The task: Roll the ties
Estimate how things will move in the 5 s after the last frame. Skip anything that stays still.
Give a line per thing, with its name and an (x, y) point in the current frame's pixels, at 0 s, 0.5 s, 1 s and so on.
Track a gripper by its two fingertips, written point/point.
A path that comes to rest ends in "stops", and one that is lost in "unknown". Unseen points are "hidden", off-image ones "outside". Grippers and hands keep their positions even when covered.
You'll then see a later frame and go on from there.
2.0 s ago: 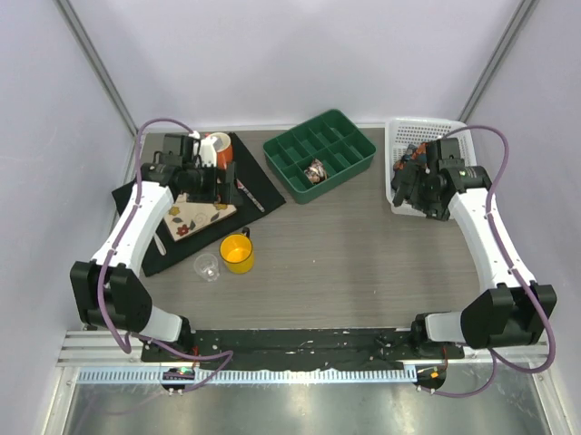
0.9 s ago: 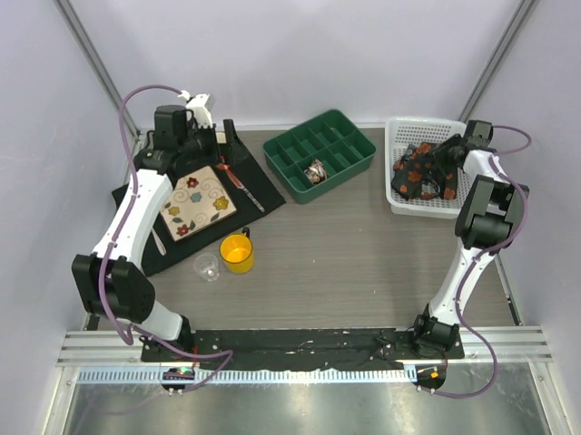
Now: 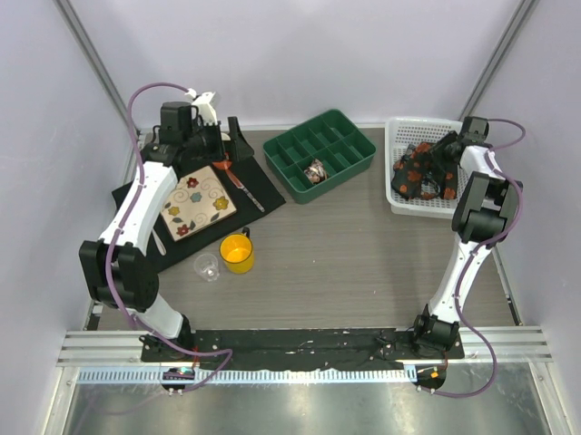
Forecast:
dark tie with orange flowers: (423, 172) (424, 171) (424, 169) (425, 168) (427, 155) (426, 133) (407, 184) (389, 235) (389, 279) (397, 285) (396, 284)
robot's left gripper: (228, 151)/(253, 151) (230, 151)/(255, 152) (230, 151)/(255, 152) (230, 151)/(254, 152) (230, 151)/(255, 153) (226, 148)/(251, 152) (225, 145)/(249, 155) (248, 180)/(261, 192) (266, 221)/(275, 241) (273, 222)/(284, 237) (271, 219)/(284, 234)
robot's right gripper: (422, 156)/(428, 165) (414, 149)/(418, 158) (412, 147)/(415, 154) (410, 144)/(410, 145) (420, 117)/(420, 117) (436, 84)/(436, 84) (414, 50)/(414, 50) (360, 142)/(360, 143) (401, 241)/(403, 251) (401, 225)/(423, 242) (380, 262)/(410, 269)

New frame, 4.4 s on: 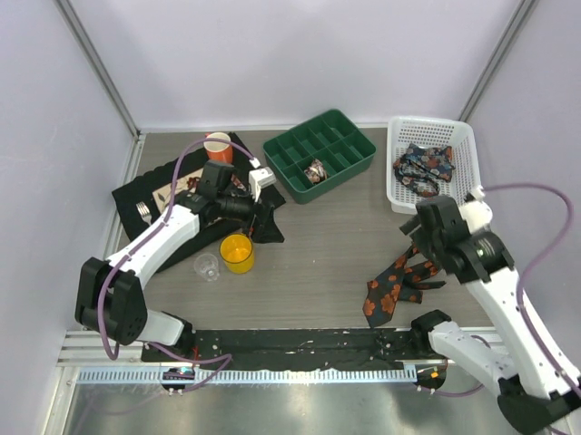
dark tie with orange flowers: (398, 285) (396, 284) (395, 284) (396, 283) (396, 282) (380, 225) (357, 149) (325, 187) (308, 183) (323, 185) (357, 234)
robot's left gripper: (273, 222)/(284, 238) (271, 220)/(284, 234) (272, 222)/(285, 235) (274, 223)/(286, 236) (273, 223)/(283, 236) (272, 219)/(282, 236) (285, 216)/(293, 237) (311, 248)/(307, 285) (332, 248)/(328, 278) (335, 232)/(332, 250) (300, 237)/(303, 252)
robot's right gripper: (408, 227)/(426, 247) (381, 256)/(409, 262) (381, 276)/(409, 284) (385, 258)/(413, 269) (393, 263)/(393, 263) (381, 185)/(381, 185) (364, 113)/(364, 113) (313, 147)/(313, 147) (313, 147)/(313, 147) (318, 147)/(318, 147) (402, 175)/(402, 175)

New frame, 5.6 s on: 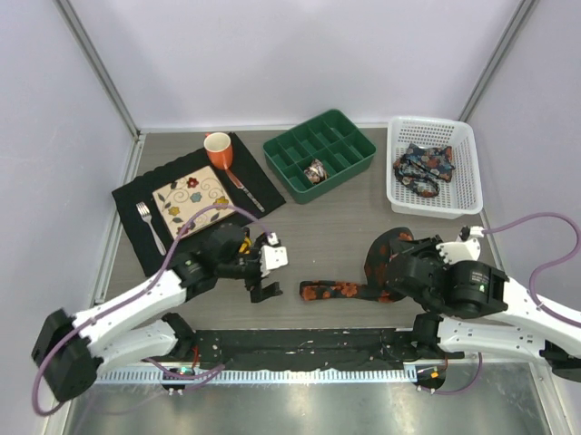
dark tie with orange flowers: (371, 274) (374, 279) (374, 280) (367, 281) (364, 282) (379, 278) (376, 285) (374, 285) (373, 285) (370, 282) (366, 276)
robot's left gripper: (278, 259)/(282, 292) (323, 275)/(317, 308) (329, 277)/(325, 305) (310, 286)/(310, 289) (285, 285)/(285, 287) (281, 283)/(281, 284) (280, 282)/(281, 284) stops
robot's right gripper: (393, 242)/(393, 242) (401, 252)/(401, 252) (402, 255)/(402, 255) (404, 257)/(404, 257) (420, 253)/(423, 261) (474, 242)/(471, 261) (463, 204)/(471, 231) (348, 265)/(367, 264) (367, 300)/(387, 300) (366, 291)/(386, 295) (371, 287)/(373, 287)

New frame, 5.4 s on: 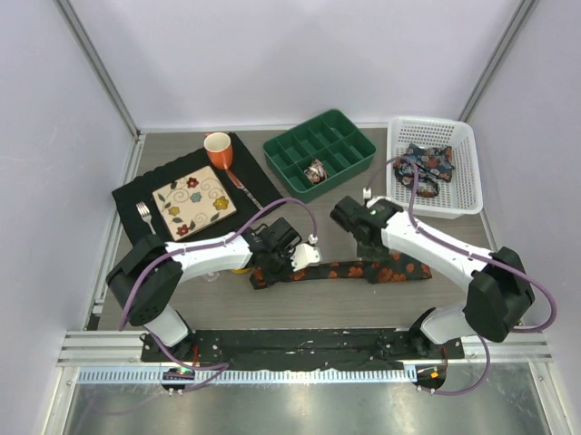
dark tie with orange flowers: (363, 271) (370, 264) (380, 261) (390, 259) (390, 259) (390, 259) (390, 259) (390, 259) (395, 261) (402, 261) (402, 261)
robot's left gripper: (278, 279)/(278, 279) (278, 279)/(278, 279) (278, 279)/(278, 279) (280, 275)/(280, 275) (280, 269)/(281, 278) (282, 233)/(291, 266) (273, 257)/(277, 286) (297, 260)/(298, 285) (310, 270)/(311, 278) (302, 260)/(304, 285) (278, 267)/(279, 290)
robot's right gripper: (377, 260)/(377, 260) (416, 233)/(416, 233) (462, 199)/(462, 199) (473, 213)/(503, 213) (434, 204)/(456, 206) (380, 167)/(395, 172) (348, 242)/(356, 245) (377, 253)/(386, 257) (403, 250)/(412, 254) (370, 237)/(376, 241) (339, 251)/(342, 252)

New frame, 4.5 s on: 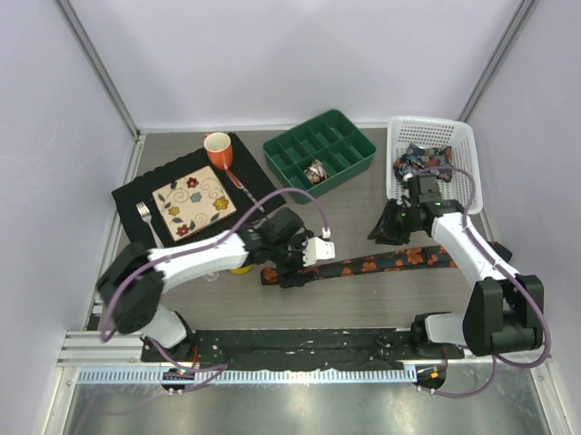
robot's left gripper: (302, 260)/(304, 285) (278, 267)/(279, 290) (277, 266)/(278, 288) (276, 266)/(278, 288) (275, 266)/(277, 288) (276, 270)/(277, 282) (267, 271)/(268, 282) (267, 261)/(270, 285) (255, 263)/(256, 286) (258, 268)/(259, 288) (260, 272)/(261, 285)
robot's right gripper: (370, 237)/(376, 241) (339, 251)/(342, 252) (347, 247)/(347, 247) (352, 253)/(352, 253) (355, 256)/(355, 256) (357, 261)/(357, 261) (357, 260)/(357, 260) (347, 239)/(349, 240) (309, 257)/(311, 257) (293, 271)/(294, 271) (293, 272)/(293, 273)

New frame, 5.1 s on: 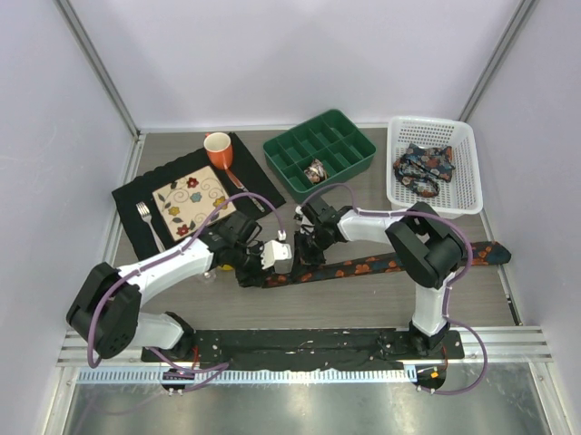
robot's left gripper: (260, 273)/(262, 285) (281, 270)/(282, 279) (291, 272)/(292, 281) (290, 272)/(291, 280) (291, 274)/(292, 282) (293, 274)/(294, 283) (292, 264)/(297, 283) (277, 260)/(281, 285) (279, 268)/(280, 289) (287, 270)/(287, 281) (305, 270)/(305, 278)
robot's right gripper: (293, 276)/(293, 276) (291, 277)/(292, 277) (292, 276)/(292, 276) (301, 268)/(306, 269) (294, 268)/(301, 271) (294, 270)/(299, 272) (305, 275)/(305, 275) stops

